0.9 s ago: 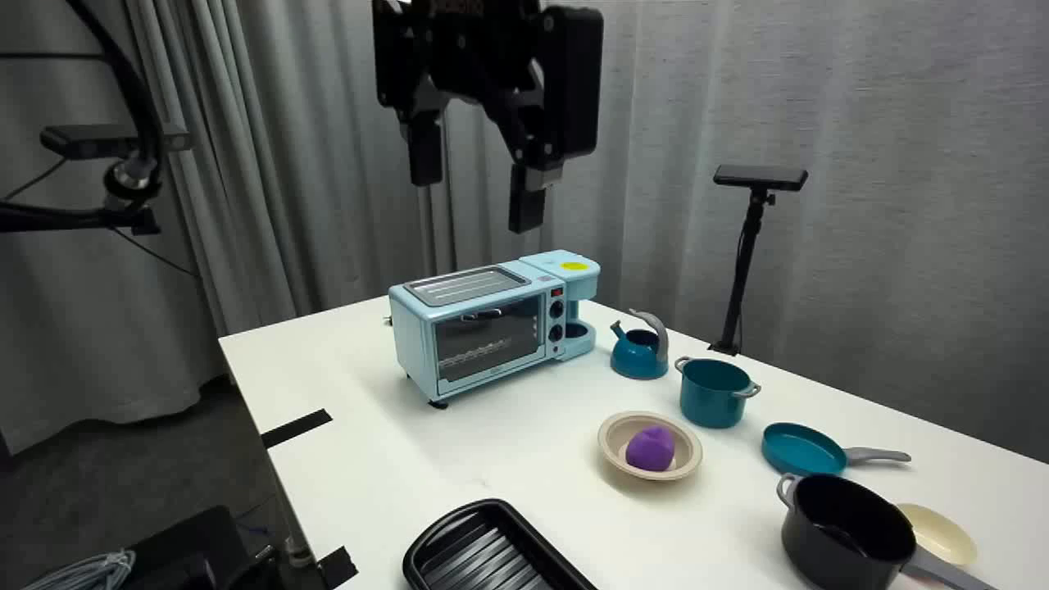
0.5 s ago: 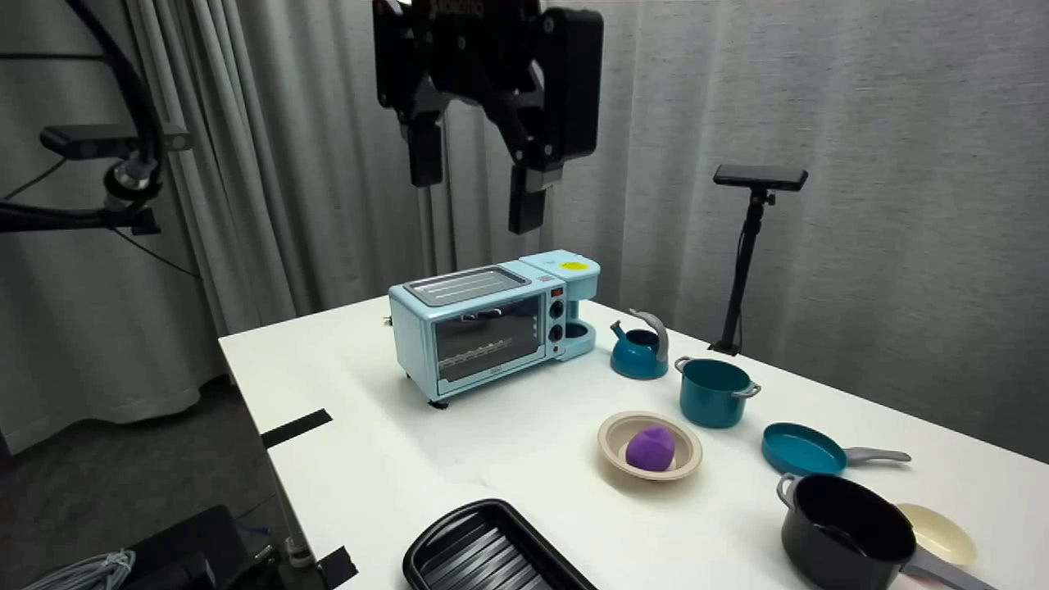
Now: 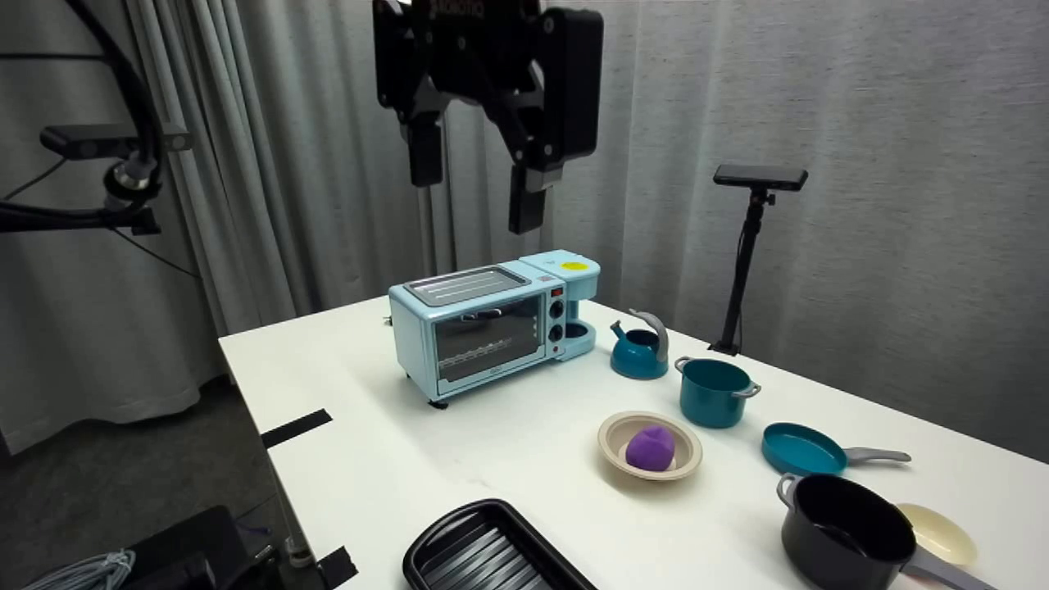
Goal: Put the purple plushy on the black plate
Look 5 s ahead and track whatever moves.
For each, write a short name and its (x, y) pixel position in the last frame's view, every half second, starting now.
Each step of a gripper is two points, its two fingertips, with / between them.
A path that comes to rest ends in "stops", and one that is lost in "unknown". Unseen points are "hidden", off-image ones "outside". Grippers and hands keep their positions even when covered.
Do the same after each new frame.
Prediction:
purple plushy: (651, 449) (651, 449) (651, 449) (651, 449) (651, 449) (651, 449) (661, 444) (645, 390) (597, 369) (517, 401) (464, 431)
gripper: (527, 230)/(434, 189) (532, 235)/(440, 194) (581, 338)/(499, 295) (583, 438)/(523, 403) (628, 435)/(576, 411) (678, 449)/(625, 427) (677, 458)/(650, 446) (658, 403)/(644, 398) (607, 380)/(594, 375) (528, 411)/(514, 406) (462, 433)/(448, 427)

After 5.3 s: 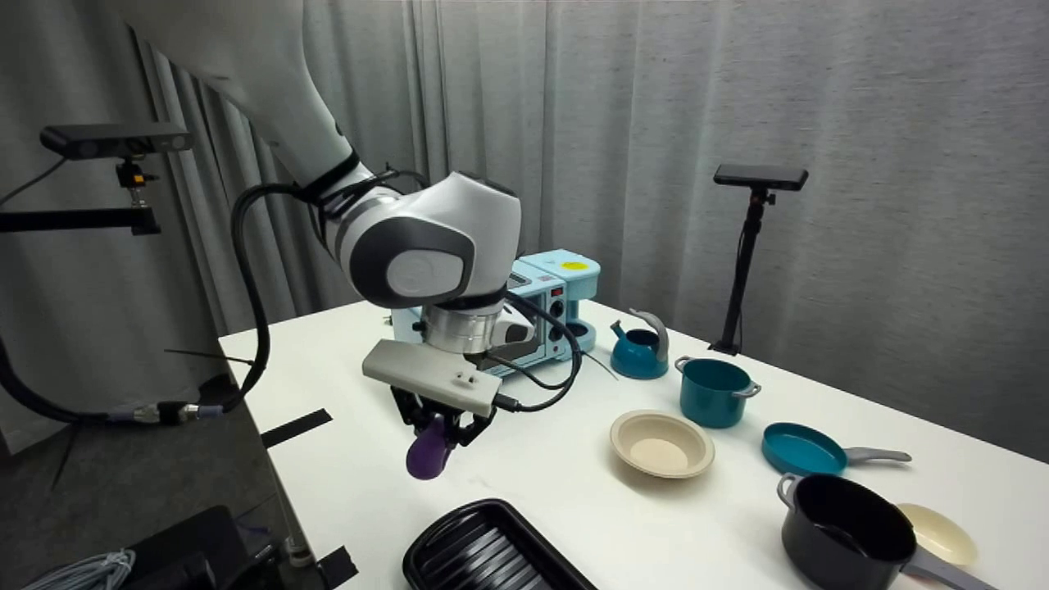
purple plushy: (429, 451) (429, 479) (470, 523) (487, 554) stops
gripper: (441, 458)/(426, 453) (438, 484)/(423, 479) (484, 522)/(468, 517) (514, 564)/(474, 549) (526, 557)/(461, 528) (554, 529)/(486, 501) (573, 472)/(505, 452) (576, 437)/(509, 422) (583, 413)/(515, 401) stops

